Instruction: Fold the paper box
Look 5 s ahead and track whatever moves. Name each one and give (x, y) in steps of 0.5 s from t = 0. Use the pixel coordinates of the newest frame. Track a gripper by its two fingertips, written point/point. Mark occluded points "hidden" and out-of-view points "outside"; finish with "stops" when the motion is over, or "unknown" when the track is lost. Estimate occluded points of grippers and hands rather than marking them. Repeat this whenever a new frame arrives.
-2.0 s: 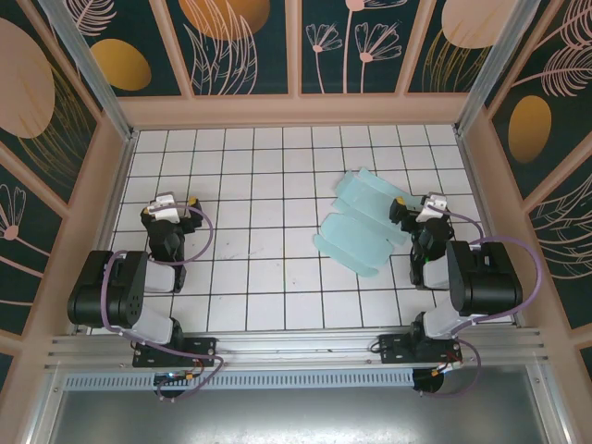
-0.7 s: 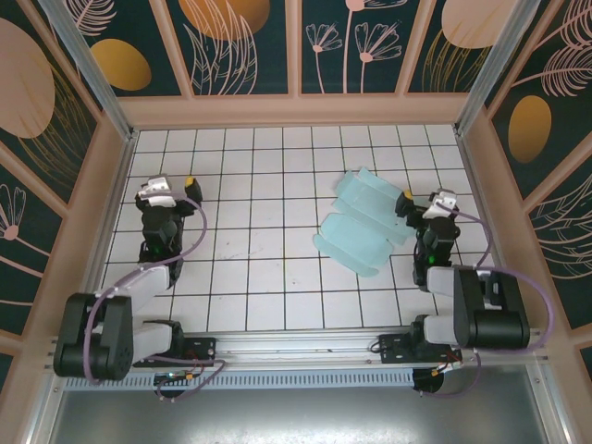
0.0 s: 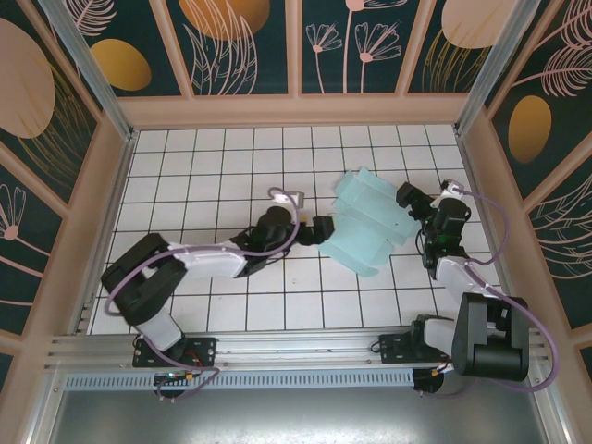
light blue paper box: (366, 221) (366, 221) (340, 211) (319, 203) (300, 197) (301, 205) (304, 219) (305, 219) (305, 220) (305, 220) (307, 215)
robot's left gripper: (305, 219)/(331, 219) (346, 234)/(361, 235) (318, 234)/(335, 235) (283, 209)/(305, 208) (237, 211)/(266, 206) (232, 212)/(262, 205) (276, 210)/(289, 208) (304, 218)/(304, 218) (302, 224)/(302, 224) (303, 225)/(303, 225) (281, 211)/(301, 209)
robot's right gripper: (407, 184)/(431, 198) (407, 185)/(430, 198) (404, 180)/(428, 193) (379, 180)/(402, 188) (324, 174)/(343, 177) (328, 209)/(346, 214) (332, 212)/(355, 219) (348, 196)/(371, 205) (342, 194)/(357, 199) (341, 201)/(342, 201) (351, 199)/(351, 199)

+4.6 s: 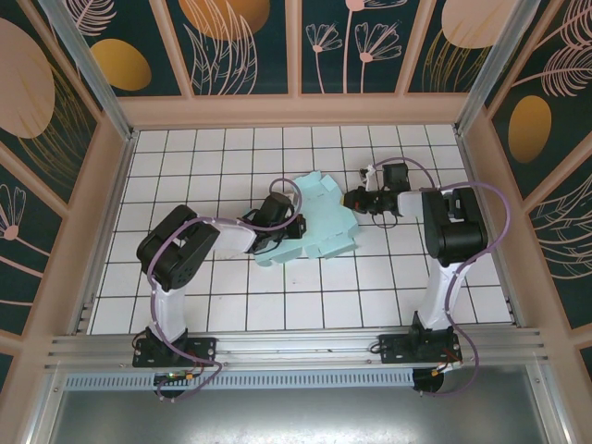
light blue paper box: (305, 220) (307, 215) (309, 209) (312, 208) (311, 213) (308, 219) (305, 225) (304, 228) (304, 229) (307, 230) (309, 231)
robot's left gripper: (303, 225)/(303, 225) (277, 208)/(299, 205) (267, 215)/(294, 210) (267, 215)/(293, 210) (267, 216)/(294, 211) (270, 194)/(295, 193) (273, 185)/(294, 191) (282, 194)/(298, 200) (282, 208)/(295, 213) (290, 210)/(303, 218) (296, 216)/(306, 223)
robot's right gripper: (342, 201)/(342, 201) (350, 199)/(351, 199) (352, 198)/(352, 198) (354, 198)/(354, 198) (354, 200)/(355, 200) (346, 197)/(347, 197) (340, 196)/(340, 196) (338, 201)/(339, 201) stops

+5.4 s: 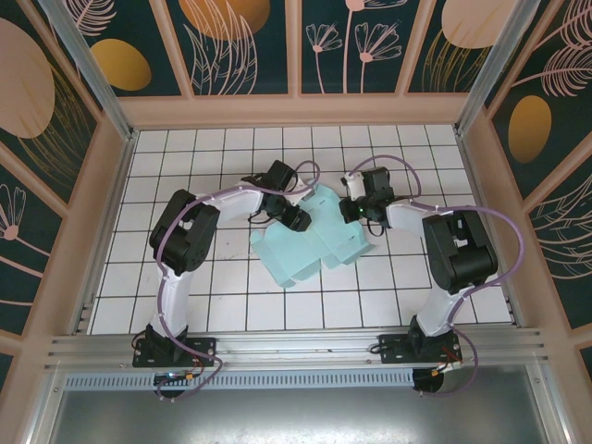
robot's left gripper: (296, 219)/(307, 226) (297, 219)/(308, 226) (296, 212)/(317, 220) (297, 201)/(316, 209) (302, 206)/(313, 210) (301, 221)/(312, 224) (288, 196)/(312, 201) (295, 197)/(311, 200) (298, 199)/(310, 203) (306, 215)/(318, 218) (306, 217)/(319, 220)

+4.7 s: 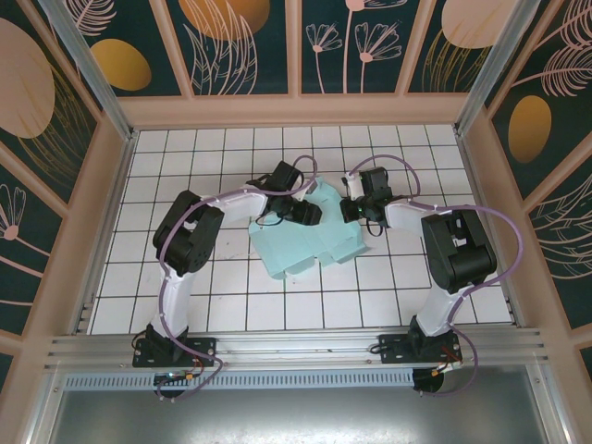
robot's left gripper: (306, 217)/(318, 220) (304, 215)/(321, 219) (304, 166)/(329, 166) (310, 173)/(333, 171) (316, 174)/(337, 174) (320, 195)/(336, 194) (314, 194)/(336, 193) (306, 184)/(332, 185) (316, 176)/(331, 176) (318, 187)/(330, 186) (321, 187)/(333, 185)

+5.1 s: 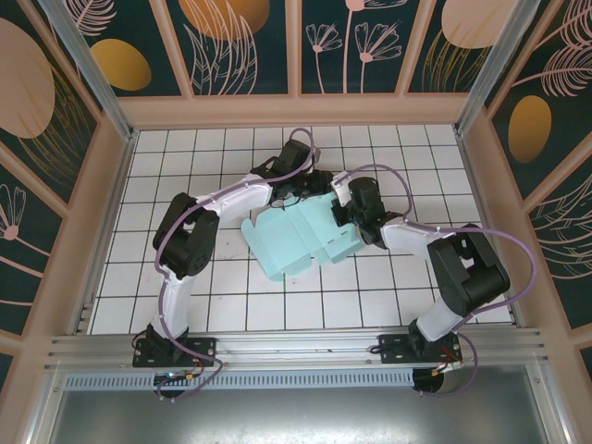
light blue paper box: (302, 229) (305, 228) (307, 218) (304, 217) (310, 225) (311, 230) (310, 230) (310, 228) (311, 224) stops
robot's left gripper: (322, 188)/(333, 185) (323, 189)/(331, 187) (328, 181)/(331, 180) (324, 182)/(335, 178) (292, 167)/(320, 161) (266, 155)/(295, 155) (264, 167)/(293, 169) (268, 167)/(296, 171) (267, 165)/(295, 169) (254, 165)/(281, 164) (249, 171)/(274, 164)
robot's right gripper: (336, 200)/(337, 199) (337, 198)/(337, 198) (339, 189)/(339, 189) (339, 188)/(339, 188) (345, 193)/(345, 193) (348, 207)/(350, 207) (349, 215)/(361, 212) (351, 219)/(361, 218) (354, 217)/(355, 217) (355, 208)/(356, 208) (346, 196)/(346, 196)

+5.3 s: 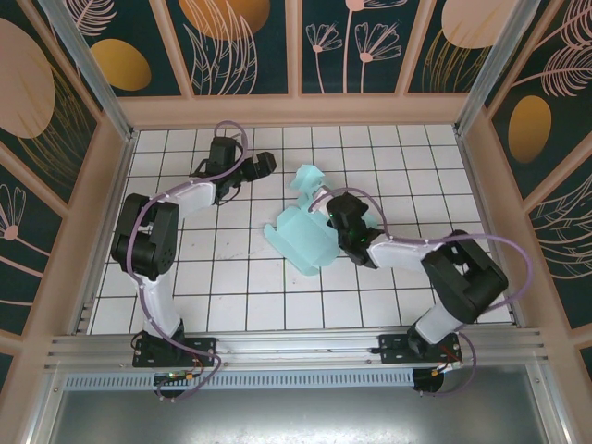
light blue paper box: (318, 224) (320, 227) (321, 227) (322, 226) (320, 224) (304, 223) (305, 226) stops
robot's left gripper: (248, 170)/(272, 162) (251, 172)/(274, 164) (264, 179)/(281, 172) (270, 178)/(286, 172) (257, 189)/(272, 183) (246, 190)/(262, 185) (260, 193)/(273, 190) (271, 199)/(280, 197) (271, 204)/(281, 205) (273, 202)/(283, 205) (251, 185)/(264, 188)
robot's right gripper: (346, 196)/(346, 196) (344, 200)/(344, 199) (342, 199)/(342, 199) (341, 199)/(342, 198) (335, 194)/(335, 194) (315, 192)/(315, 191) stops

